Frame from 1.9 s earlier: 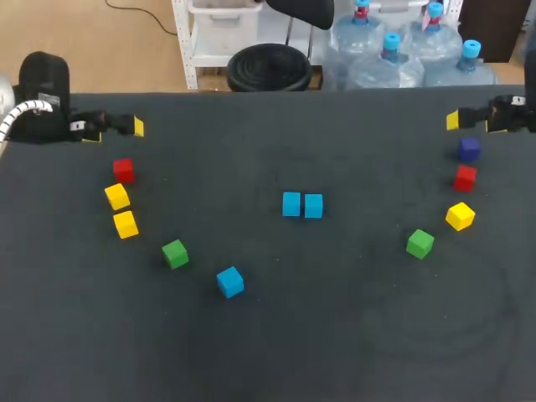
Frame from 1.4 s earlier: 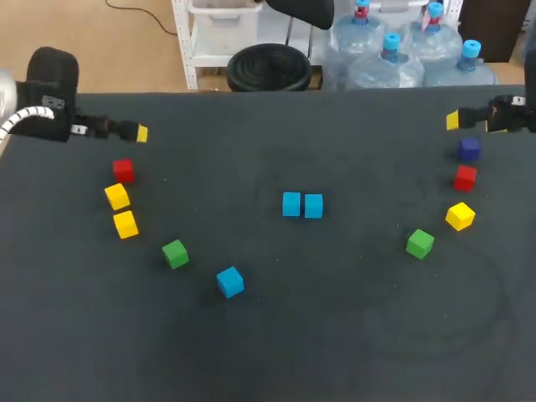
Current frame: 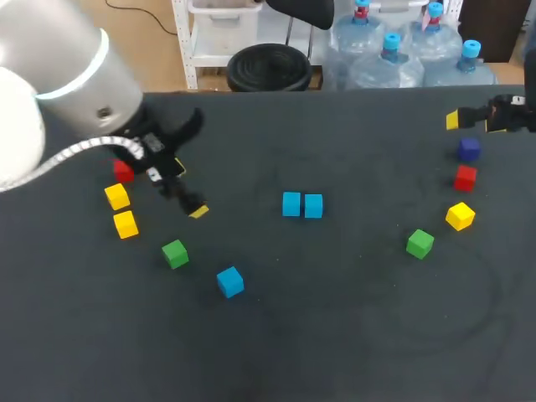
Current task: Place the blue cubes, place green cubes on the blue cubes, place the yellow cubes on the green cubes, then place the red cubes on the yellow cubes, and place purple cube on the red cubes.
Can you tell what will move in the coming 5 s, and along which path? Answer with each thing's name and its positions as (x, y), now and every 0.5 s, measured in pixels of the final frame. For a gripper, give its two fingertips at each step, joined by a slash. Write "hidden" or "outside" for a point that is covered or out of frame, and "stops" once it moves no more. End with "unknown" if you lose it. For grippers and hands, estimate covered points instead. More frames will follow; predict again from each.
robot's left gripper: (179, 174)/(199, 211) (199, 201)/(224, 234) (205, 208)/(224, 249) (205, 202)/(223, 241) (201, 198)/(218, 236) (220, 225)/(229, 268) (228, 234)/(244, 274) (222, 245)/(240, 286) (213, 257)/(232, 298) (214, 258)/(232, 299) (222, 258)/(239, 298)

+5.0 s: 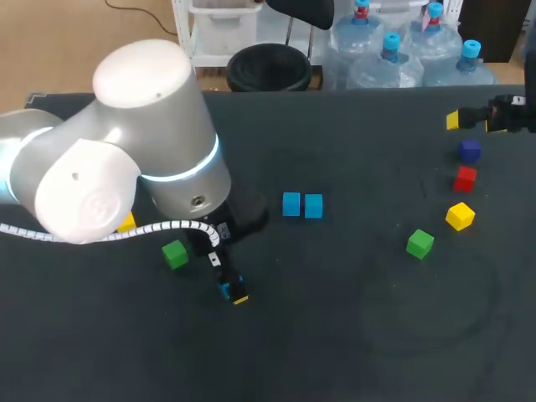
blue cube: (230, 282) (230, 283) (233, 278) (243, 265) (250, 236) (255, 214) (255, 213) (254, 219) (261, 213) (265, 206) (267, 203)
robot's left gripper: (222, 258)/(239, 298) (226, 267)/(235, 289) (230, 269)/(235, 284) (245, 257)/(245, 272) (249, 217)/(250, 231) (256, 204)/(257, 218) (255, 203)/(256, 217) (255, 209)/(255, 224) (264, 202)/(264, 216) (267, 197)/(266, 209) (270, 195)/(269, 206)

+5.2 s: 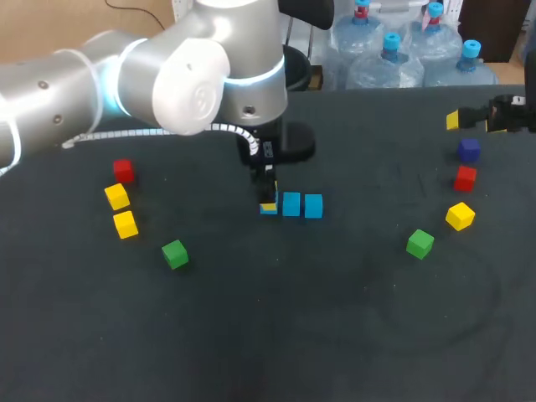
robot's left gripper: (272, 194)/(271, 206) (274, 195)/(272, 206) (274, 195)/(273, 207) (273, 197)/(272, 208) (273, 197)/(272, 208) (272, 199)/(271, 210) (273, 189)/(270, 221) (273, 188)/(270, 221) (270, 187)/(269, 220) (269, 187)/(268, 220) (267, 195)/(266, 211)

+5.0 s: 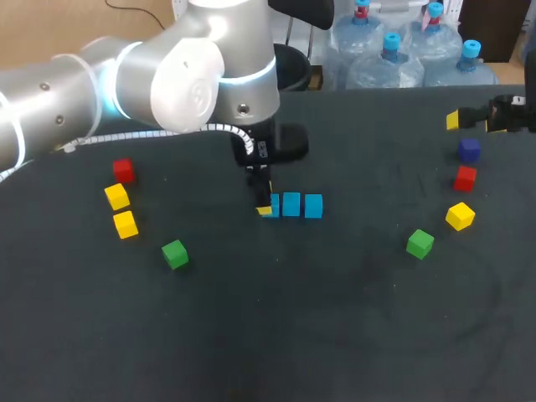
robot's left gripper: (267, 195)/(266, 211) (268, 198)/(267, 210) (267, 200)/(265, 211) (269, 199)/(267, 209) (269, 199)/(266, 215) (271, 184)/(267, 215) (272, 160)/(270, 193) (237, 147)/(245, 184) (214, 169)/(228, 212) (212, 203)/(231, 245) (212, 199)/(230, 244)

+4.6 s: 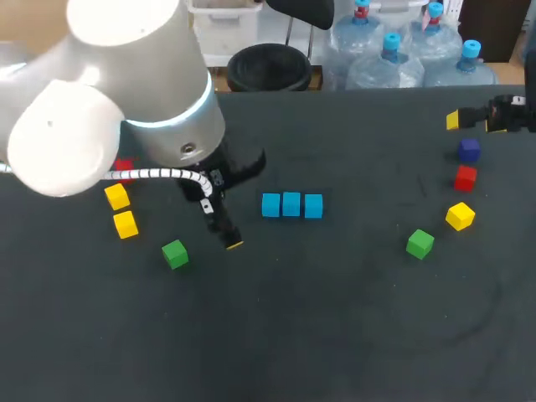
green cube: (175, 254) (175, 254) (175, 254) (175, 254) (175, 254) (177, 256) (183, 249) (191, 239) (199, 228) (204, 232) (206, 233)
robot's left gripper: (214, 199)/(232, 243) (211, 203)/(228, 247) (184, 214)/(207, 254) (159, 234)/(179, 274) (165, 237)/(183, 274) (174, 247)/(180, 260) (181, 238)/(184, 252) (187, 222)/(188, 236) (199, 215)/(200, 229) (208, 224)/(209, 237) (207, 221)/(208, 241)

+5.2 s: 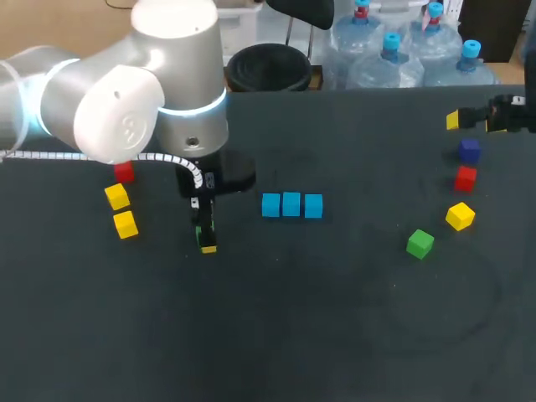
green cube: (206, 234) (206, 234) (207, 230) (208, 226) (209, 223) (207, 224) (206, 224) (206, 224) (206, 222) (206, 220) (219, 213)
robot's left gripper: (207, 215)/(209, 248) (195, 211)/(199, 247) (195, 211)/(198, 246) (196, 213)/(198, 235) (199, 217)/(200, 229) (193, 204)/(196, 239) (198, 197)/(193, 234) (207, 202)/(200, 238) (205, 213)/(202, 228) (205, 215)/(202, 227) (209, 209)/(207, 221)

